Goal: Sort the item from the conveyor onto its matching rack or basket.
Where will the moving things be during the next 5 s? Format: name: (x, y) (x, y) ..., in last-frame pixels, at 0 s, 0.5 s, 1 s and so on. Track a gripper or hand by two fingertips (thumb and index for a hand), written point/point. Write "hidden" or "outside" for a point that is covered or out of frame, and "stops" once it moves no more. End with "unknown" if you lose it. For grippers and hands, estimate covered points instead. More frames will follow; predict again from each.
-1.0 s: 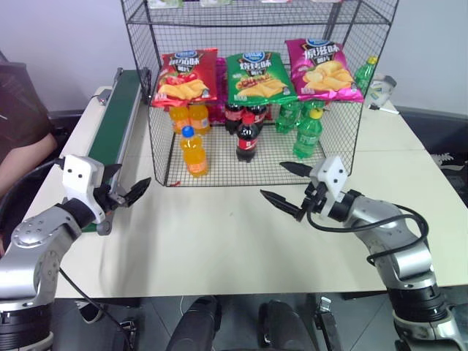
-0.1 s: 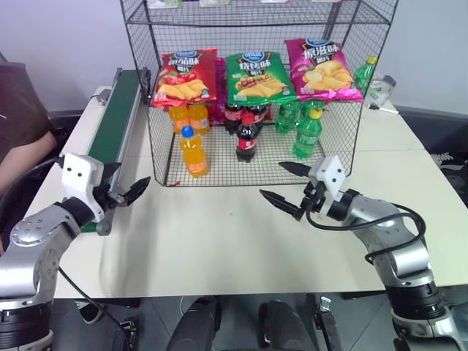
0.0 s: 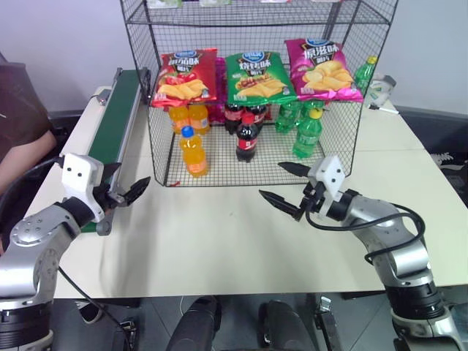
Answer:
orange soda bottle with blue cap: (193, 153) (193, 153) (193, 153) (114, 107) (86, 75) (105, 86) (97, 101) (87, 120) (75, 145) (64, 169) (89, 169)
left gripper: (121, 163)/(151, 176) (121, 163)/(151, 176) (118, 162)/(148, 173) (104, 162)/(136, 170) (43, 159)/(86, 160) (30, 165)/(74, 162) (41, 165)/(85, 165) (51, 165)/(95, 164) (47, 164)/(87, 162) (43, 163)/(79, 160) (73, 157)/(103, 154)
right gripper: (278, 163)/(258, 190) (277, 162)/(257, 189) (274, 159)/(255, 186) (273, 159)/(254, 186) (271, 158)/(252, 185) (268, 159)/(249, 186) stops
human hand: outside (29, 126)/(18, 145) (186, 127)/(197, 129) (79, 72)/(107, 66) (61, 53)/(81, 51) (71, 53)/(105, 56) outside outside outside outside outside

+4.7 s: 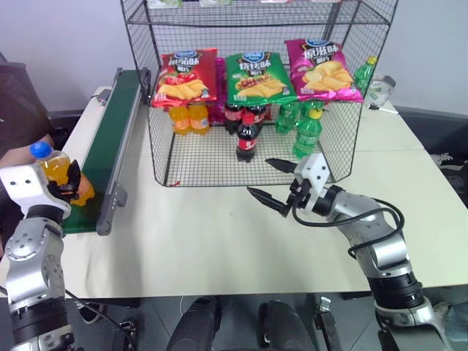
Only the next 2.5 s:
orange soda bottle with blue cap: (62, 174) (108, 165) (153, 156) (185, 150) (186, 153) (187, 155)
left gripper: (45, 162)/(76, 159) (92, 154)/(120, 152) (139, 145)/(164, 145) (169, 139)/(193, 140) (161, 137)/(188, 139) (149, 135)/(181, 138)

